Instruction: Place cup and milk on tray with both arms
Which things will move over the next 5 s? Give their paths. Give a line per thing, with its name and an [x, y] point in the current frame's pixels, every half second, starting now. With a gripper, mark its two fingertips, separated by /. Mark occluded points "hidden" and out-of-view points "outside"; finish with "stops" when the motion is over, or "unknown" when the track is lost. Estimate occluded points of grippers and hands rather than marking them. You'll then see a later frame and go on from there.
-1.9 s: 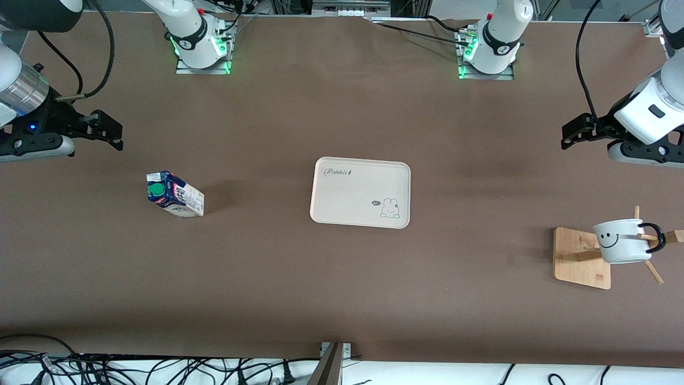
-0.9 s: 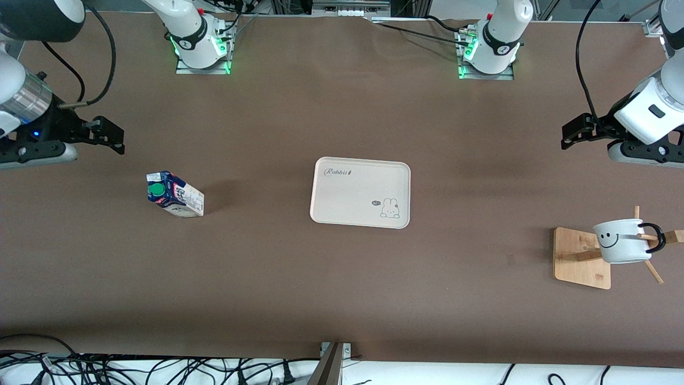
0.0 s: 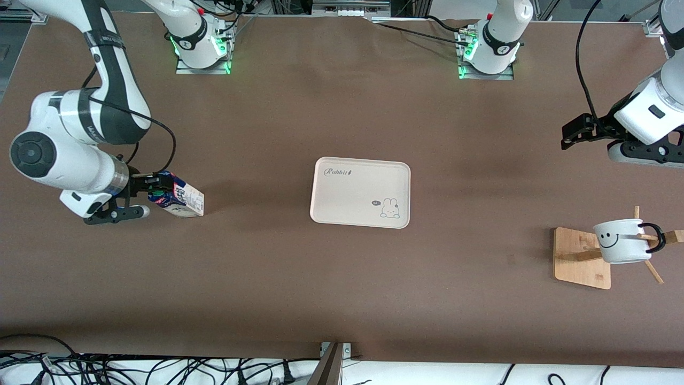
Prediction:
blue and white milk carton: [176, 195] [176, 195] [178, 195] [223, 187] [285, 181] [326, 180] stops
robot's left gripper: [564, 145]/[606, 150] [564, 145]/[606, 150] [564, 145]/[606, 150] [564, 145]/[606, 150] [564, 146]/[606, 150] [564, 146]/[606, 150] [564, 146]/[606, 150] [566, 142]/[609, 147] [564, 148]/[607, 154] [558, 158]/[599, 163] [559, 168]/[600, 171]
robot's right gripper: [136, 193]/[169, 189] [151, 193]/[178, 189] [157, 192]/[172, 190] [195, 182]/[211, 181] [290, 160]/[306, 161] [317, 170]/[333, 171] [318, 174]/[333, 175] [310, 175]/[339, 177] [292, 171]/[326, 176] [218, 149]/[257, 153] [138, 131]/[179, 127]

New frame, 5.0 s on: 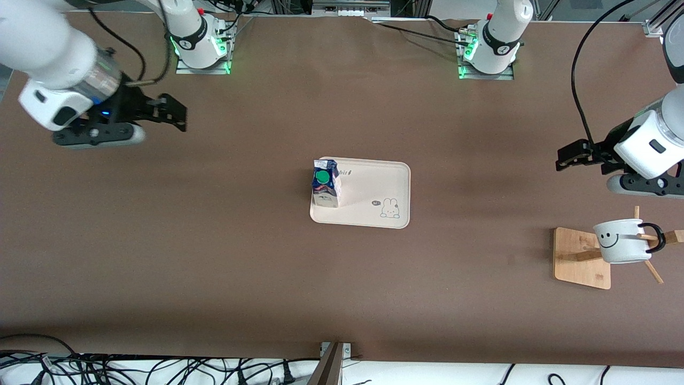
white smiley mug: [624, 241] [624, 241] [624, 241] [624, 241] [624, 241] [624, 241] [625, 242] [626, 246] [626, 251] [623, 251] [611, 248]
robot's left gripper: [558, 166]/[600, 170] [570, 195]/[607, 191] [588, 202]/[618, 193] [586, 209]/[609, 201] [598, 216]/[618, 210] [600, 228]/[611, 218] [605, 239]/[612, 229] [606, 242]/[608, 238] [604, 242]/[605, 241] [603, 243]/[603, 242] [592, 241]/[593, 240]
robot's right gripper: [142, 131]/[183, 128] [66, 129]/[107, 121] [62, 131]/[105, 124] [68, 135]/[111, 128] [69, 142]/[112, 135] stops

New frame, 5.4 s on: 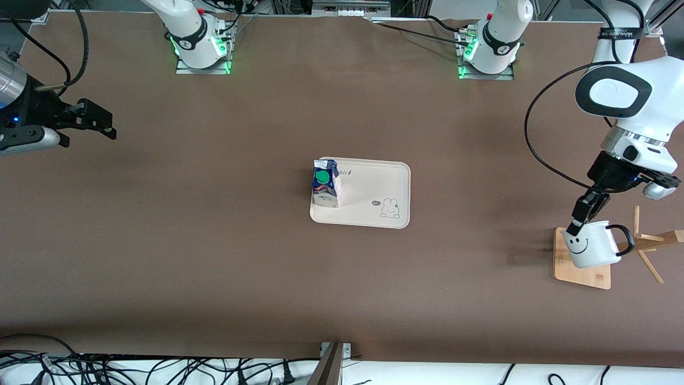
white smiley mug: [594, 244] [563, 236] [540, 224] [509, 204] [463, 188] [434, 188] hidden [395, 179] stops
robot's left gripper: [572, 234]/[573, 233] [537, 219]/[539, 219] [524, 205]/[526, 206] [507, 174]/[510, 176] [456, 161]/[459, 163] [412, 162]/[415, 163] [392, 164]/[395, 164] [379, 167]/[381, 166] [374, 170]/[380, 169] [366, 177]/[393, 172] [402, 168]/[434, 166]

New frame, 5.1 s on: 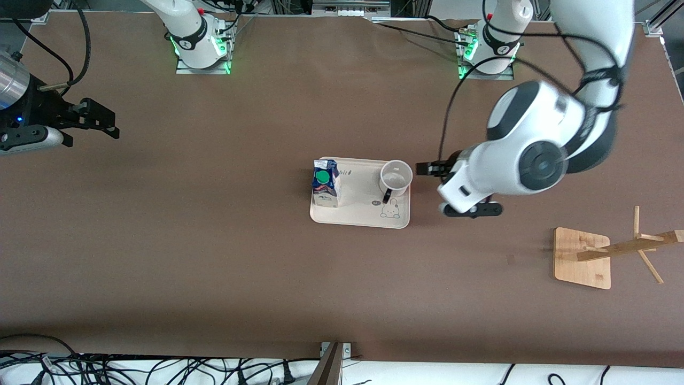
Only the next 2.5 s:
robot's left gripper: [422, 168]/[455, 167] [509, 150]/[549, 161] [576, 132]/[622, 138] [560, 127]/[603, 132] [561, 130]/[605, 135] unknown

